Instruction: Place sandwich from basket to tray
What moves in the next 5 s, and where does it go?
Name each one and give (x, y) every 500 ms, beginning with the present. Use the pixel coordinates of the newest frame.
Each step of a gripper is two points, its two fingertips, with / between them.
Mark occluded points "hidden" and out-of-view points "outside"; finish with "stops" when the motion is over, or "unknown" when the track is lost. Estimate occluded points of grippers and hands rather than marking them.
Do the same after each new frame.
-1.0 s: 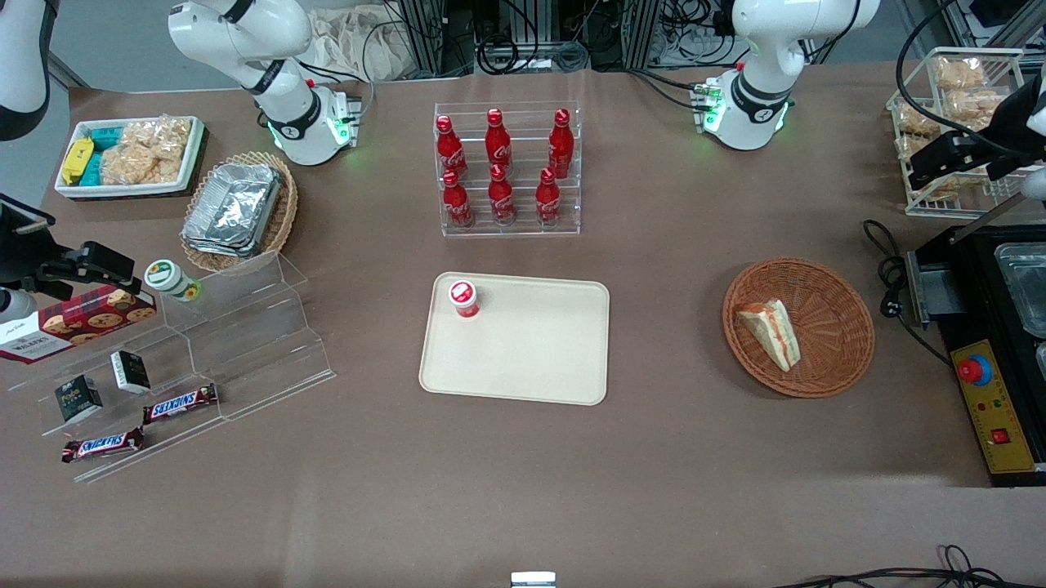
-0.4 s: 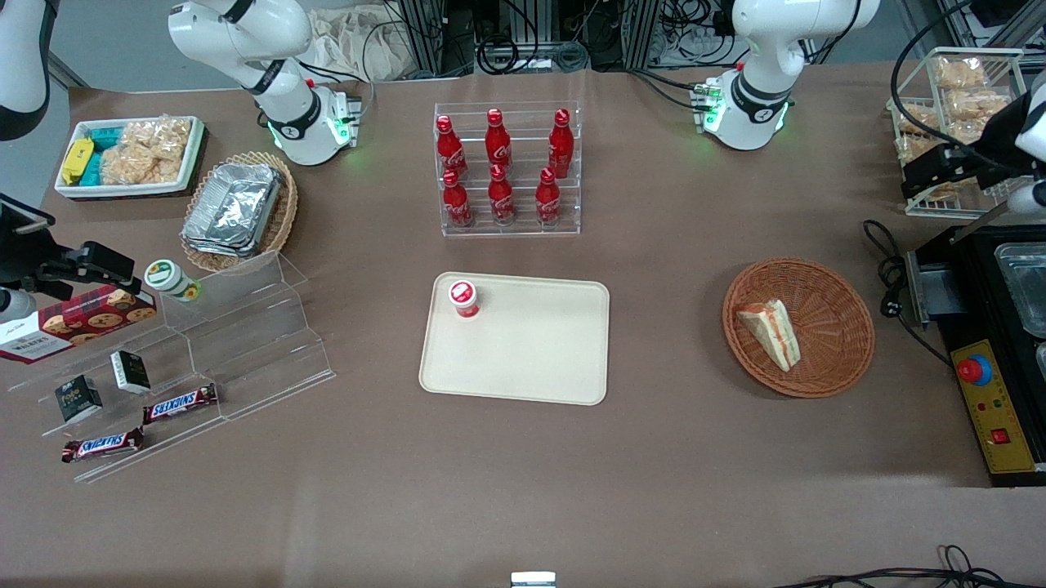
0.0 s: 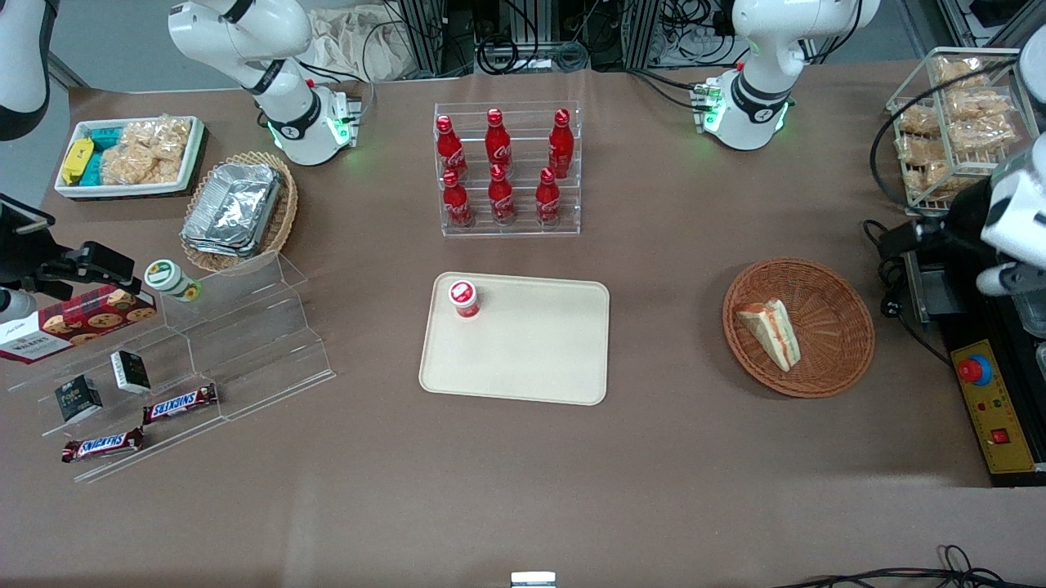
wrapped triangular sandwich: (770, 333) (770, 333) (770, 333) (770, 333) (770, 333) (793, 316) (818, 293) (703, 234) (600, 284) (576, 323) hidden
gripper: (884, 266)/(944, 253) (829, 331)/(876, 307) (781, 344)/(821, 321) (754, 342)/(790, 321) (757, 339)/(781, 326) (786, 342)/(797, 337) (810, 289)/(824, 284) (689, 219)/(702, 216) (585, 260)/(596, 257) (563, 319)/(573, 317) (561, 325)/(570, 324)

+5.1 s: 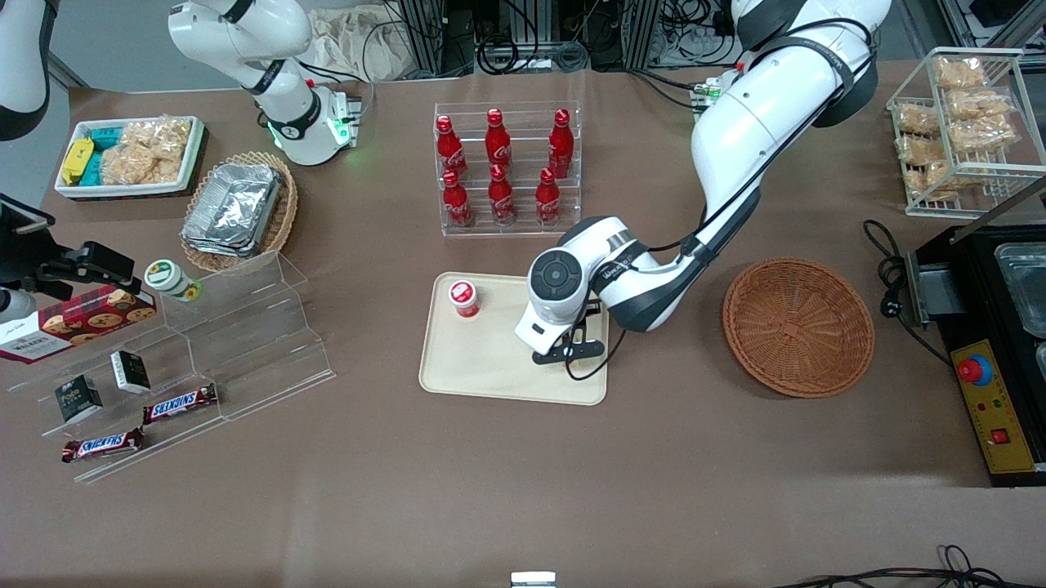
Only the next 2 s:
gripper: (561, 326)/(571, 325) (547, 340)/(583, 329) (617, 336)/(665, 305) (731, 338)/(779, 302) (830, 322)/(888, 299)

